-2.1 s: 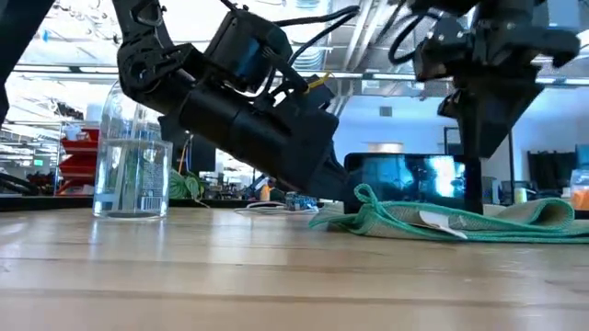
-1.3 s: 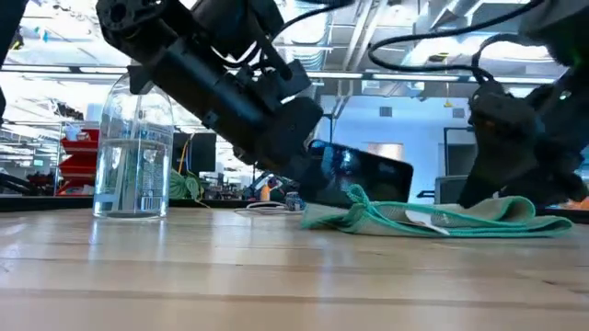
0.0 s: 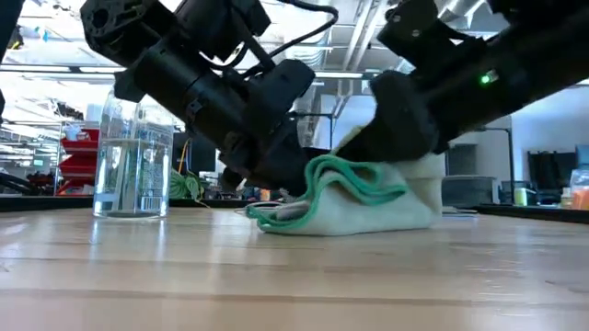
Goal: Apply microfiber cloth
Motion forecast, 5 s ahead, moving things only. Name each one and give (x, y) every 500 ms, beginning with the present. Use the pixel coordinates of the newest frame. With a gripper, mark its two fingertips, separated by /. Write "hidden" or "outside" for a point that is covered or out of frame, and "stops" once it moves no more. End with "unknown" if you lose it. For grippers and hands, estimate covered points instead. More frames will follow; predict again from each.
green microfiber cloth: (359, 190) (339, 187) (345, 187) (352, 189) (357, 189) (360, 189) (365, 189) (378, 193) (391, 198) (363, 180) (366, 178)
right gripper: (329, 160)/(331, 154) (303, 134)/(305, 129) (325, 147)/(327, 141) (345, 155)/(347, 148) (344, 157)/(346, 150) (320, 153)/(322, 147) (310, 153)/(312, 147) (360, 165)/(362, 158) (410, 177)/(412, 170) (330, 130)/(332, 123) (329, 134)/(332, 127)

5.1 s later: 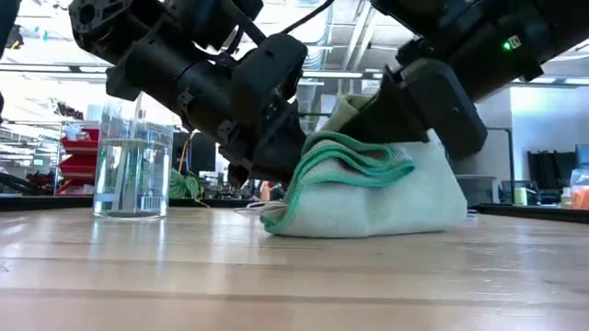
black smartphone: hidden hidden (362, 171) (366, 163) (370, 154) (375, 146) (383, 107) (390, 85) (398, 81) stops
green microfiber cloth: (368, 178) (370, 180) (427, 198) (423, 188) (419, 179) (415, 170) (412, 158) (411, 150) (430, 143) (444, 115) (436, 105)
left gripper: (318, 184)/(316, 178) (318, 185)/(316, 179) (337, 181)/(335, 175) (342, 172)/(340, 165) (347, 163)/(345, 156) (352, 154)/(350, 147) (362, 110)/(360, 104) (371, 88)/(368, 83) (376, 87)/(373, 82) stops
right gripper: (333, 137)/(336, 131) (327, 137)/(329, 131) (416, 175)/(419, 168) (395, 160)/(398, 154) (375, 145)/(377, 139) (354, 131)/(356, 124) (365, 101)/(367, 95) (373, 90)/(375, 83) (397, 81)/(399, 75) (415, 53)/(417, 47) (386, 41)/(389, 35)

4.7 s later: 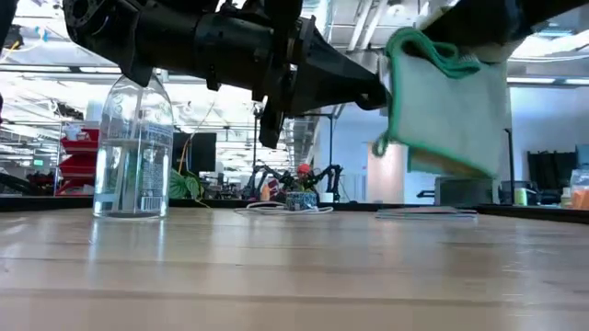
black smartphone: (401, 80) (398, 83) hidden hidden (398, 104) (398, 95) (398, 90) (389, 89) (375, 87) (363, 88) (355, 90)
green microfiber cloth: (445, 99) (431, 109) (425, 105) (429, 114) (436, 127) (432, 107) (455, 117) (486, 138) (510, 152) (499, 150) (467, 171)
left gripper: (383, 90)/(379, 84) (373, 91)/(370, 85) (366, 93)/(363, 88) (367, 102)/(364, 96) (370, 112)/(367, 107) (371, 103)/(369, 97) (377, 101)/(373, 95) (367, 100)/(364, 94) (345, 97)/(343, 90) (333, 98)/(330, 91) (324, 100)/(322, 94)
right gripper: (416, 38)/(419, 32) (366, 43)/(369, 38) (343, 42)/(346, 36) (355, 54)/(358, 48) (376, 69)/(379, 63) (348, 47)/(351, 41) (384, 66)/(387, 60) (454, 101)/(459, 94) (519, 127)/(525, 120) outside outside

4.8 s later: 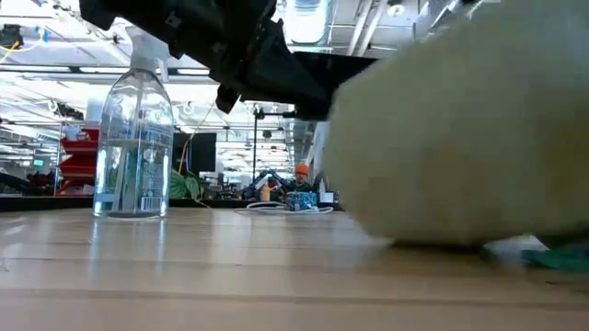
black smartphone: (357, 89) (351, 91) (346, 93) (345, 93) (350, 83) (356, 69) (361, 55) (363, 52) (364, 54) (366, 50) (364, 40)
green microfiber cloth: (479, 143) (450, 213) (457, 235) (496, 172) (444, 66) (437, 69) (430, 71) (398, 62) (425, 78) (427, 61) (401, 50)
left gripper: (329, 100)/(327, 94) (316, 100)/(315, 94) (309, 102)/(307, 96) (312, 103)/(310, 97) (324, 90)/(322, 84) (330, 76)/(328, 70) (336, 63)/(334, 56) (336, 60)/(334, 53) (339, 61)/(337, 54) (339, 56)/(337, 50) (339, 46)/(337, 40)
right gripper: outside outside (457, 197)/(469, 192) (477, 131)/(482, 124) (403, 15)/(406, 7) (392, 23)/(395, 17) (381, 32)/(384, 26) (333, 16)/(337, 10) (383, 45)/(387, 39) (379, 17)/(383, 11) (348, 3)/(352, 0)

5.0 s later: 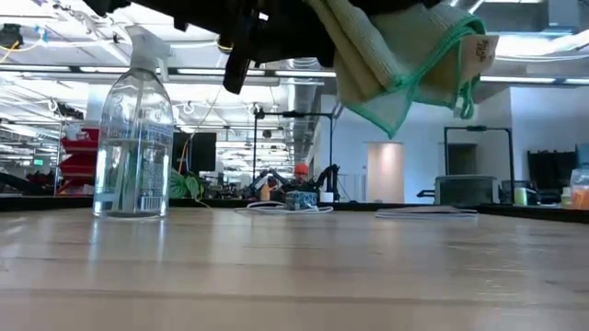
black smartphone: (364, 40) hidden hidden (370, 27) (362, 37) (356, 44) (356, 42) (342, 35) (292, 24) (285, 42) (290, 77)
green microfiber cloth: (401, 50) (388, 59) (386, 67) (428, 53) (419, 46) (402, 54) (437, 73) (476, 100) (448, 140) (437, 190) (421, 199)
left gripper: (339, 46)/(337, 40) (337, 36)/(335, 29) (335, 28)/(333, 22) (340, 34)/(338, 28) (333, 44)/(331, 38) (328, 51)/(327, 45) (328, 49)/(325, 43) (311, 41)/(309, 34) (261, 30)/(260, 23) (252, 48)/(251, 40) (244, 83)/(245, 71)
right gripper: (348, 3)/(352, 0) (335, 10)/(339, 6) (336, 24)/(340, 17) (394, 24)/(396, 16) (387, 10)/(390, 4) (366, 13)/(369, 6) (396, 43)/(400, 36) (431, 79)/(434, 72) (395, 108)/(392, 102) (386, 169)/(379, 157) (417, 149)/(413, 107)

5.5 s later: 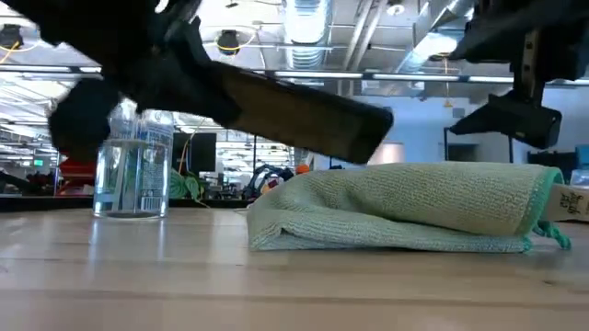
black smartphone: (296, 111) (311, 63) (315, 52) (338, 61) hidden hidden hidden hidden hidden hidden hidden
left gripper: (236, 118)/(239, 101) (257, 67)/(256, 48) (260, 61)/(258, 40) (253, 92)/(247, 59) (283, 74)/(296, 45) outside outside outside outside outside outside
right gripper: (449, 130)/(447, 58) (387, 112)/(384, 34) (343, 86)/(345, 32) (357, 75)/(358, 51) (374, 27)/(378, 21) outside outside outside outside outside outside

